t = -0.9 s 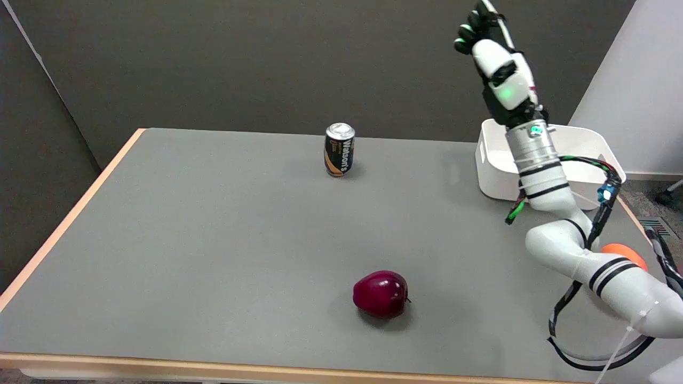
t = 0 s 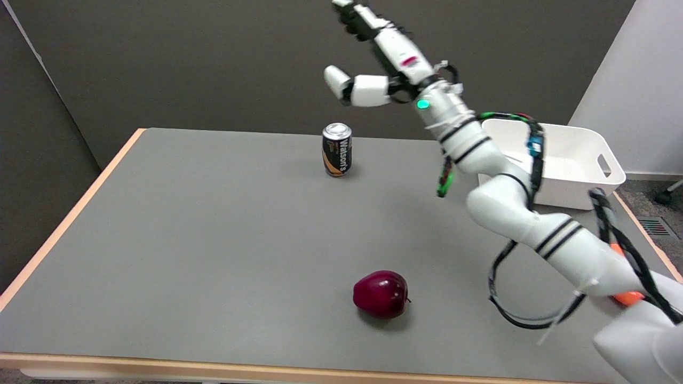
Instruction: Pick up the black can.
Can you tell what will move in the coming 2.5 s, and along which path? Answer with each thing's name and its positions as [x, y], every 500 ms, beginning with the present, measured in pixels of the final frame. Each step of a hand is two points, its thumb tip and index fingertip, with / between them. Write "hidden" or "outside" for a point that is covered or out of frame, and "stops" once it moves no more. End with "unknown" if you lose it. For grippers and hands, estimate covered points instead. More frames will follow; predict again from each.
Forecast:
white five-fingered robot hand: [329, 70]/[334, 1] [303, 105]/[303, 44] [286, 134]/[282, 81] [306, 142]/[303, 93] [318, 149]/[316, 105] [324, 157]/[323, 120]

